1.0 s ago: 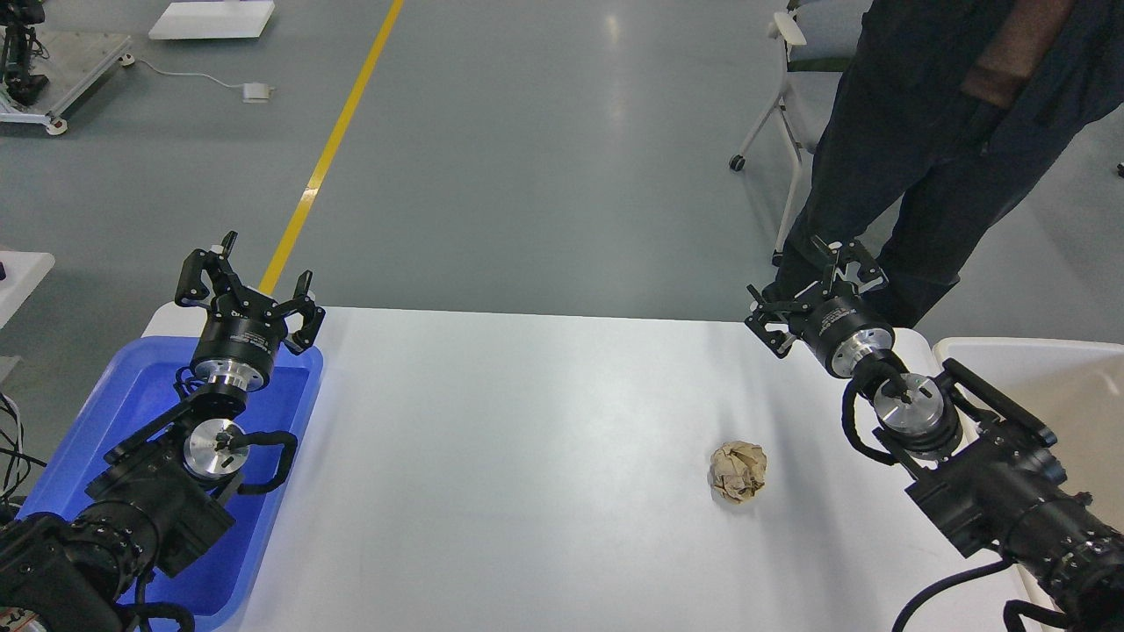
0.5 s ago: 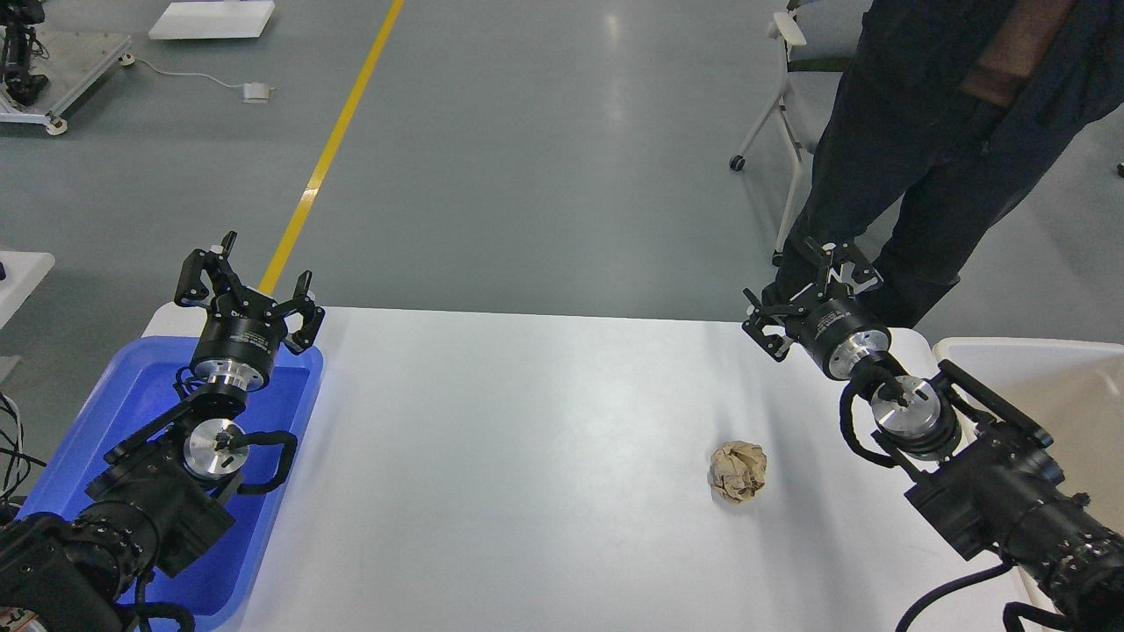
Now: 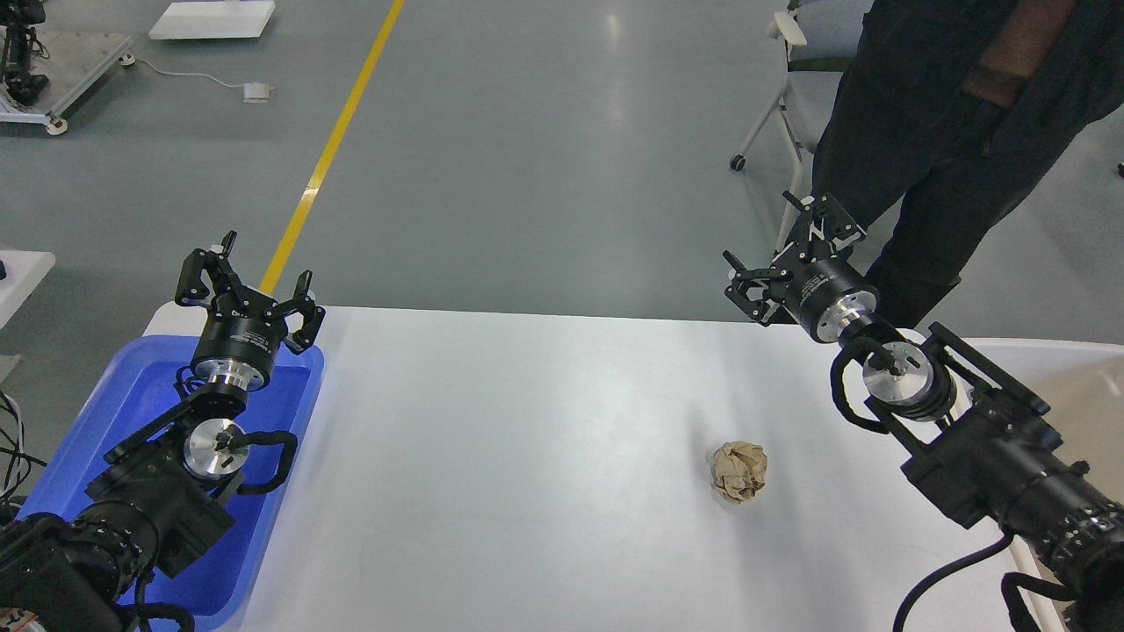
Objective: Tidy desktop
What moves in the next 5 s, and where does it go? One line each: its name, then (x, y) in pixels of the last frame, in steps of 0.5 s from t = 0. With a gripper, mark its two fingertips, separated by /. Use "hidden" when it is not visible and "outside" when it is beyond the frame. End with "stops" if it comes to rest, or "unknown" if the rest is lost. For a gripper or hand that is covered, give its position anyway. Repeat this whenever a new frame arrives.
crumpled brown paper ball: (738, 470) (738, 470) (738, 470) (738, 470) (738, 470) (738, 470) (738, 470) (738, 470) (738, 464) (740, 448) (741, 431)
robot's right gripper: (791, 192)/(737, 244) (751, 155)/(717, 224) (693, 248)/(722, 299) (711, 330)/(756, 362) (684, 393)/(736, 402) (693, 414)/(746, 412) (709, 422)/(763, 415) (707, 436)/(760, 430) (707, 450)/(727, 447) (714, 446)/(714, 446) (737, 408)/(737, 408)

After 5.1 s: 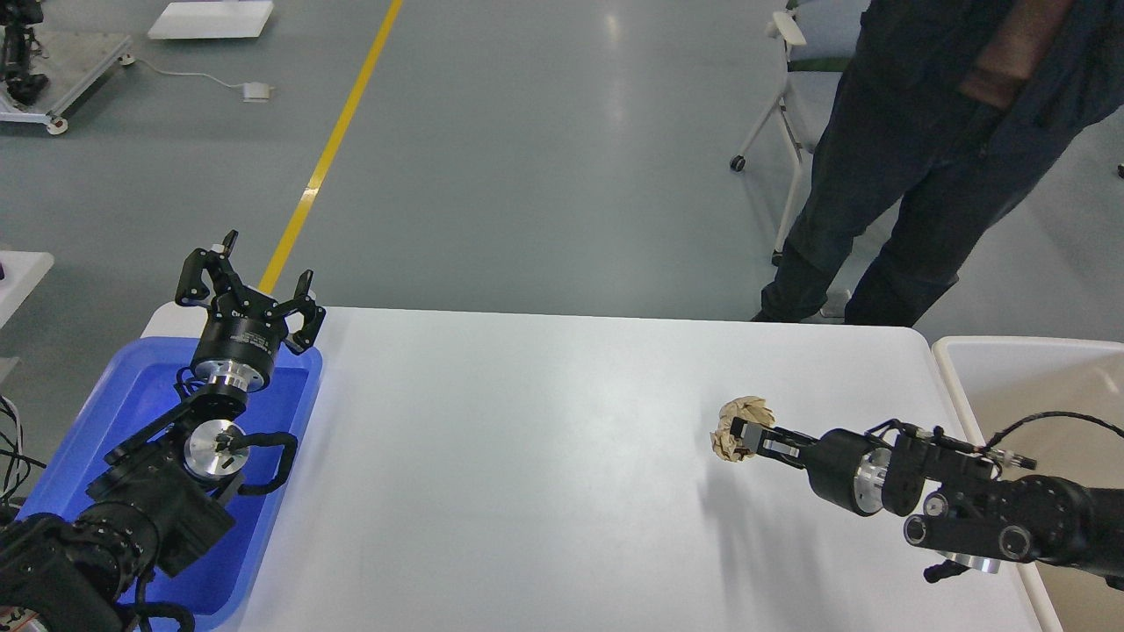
crumpled brown paper ball: (741, 428) (836, 328) (956, 268) (1043, 305) (1092, 373) (1118, 423) (1110, 435) hidden hidden hidden hidden
robot's right gripper: (742, 398)/(742, 398) (800, 301)/(800, 301) (989, 248)/(989, 248) outside outside outside outside outside/(1118, 463) (1091, 290)/(1020, 332) (949, 192)/(882, 234) unknown

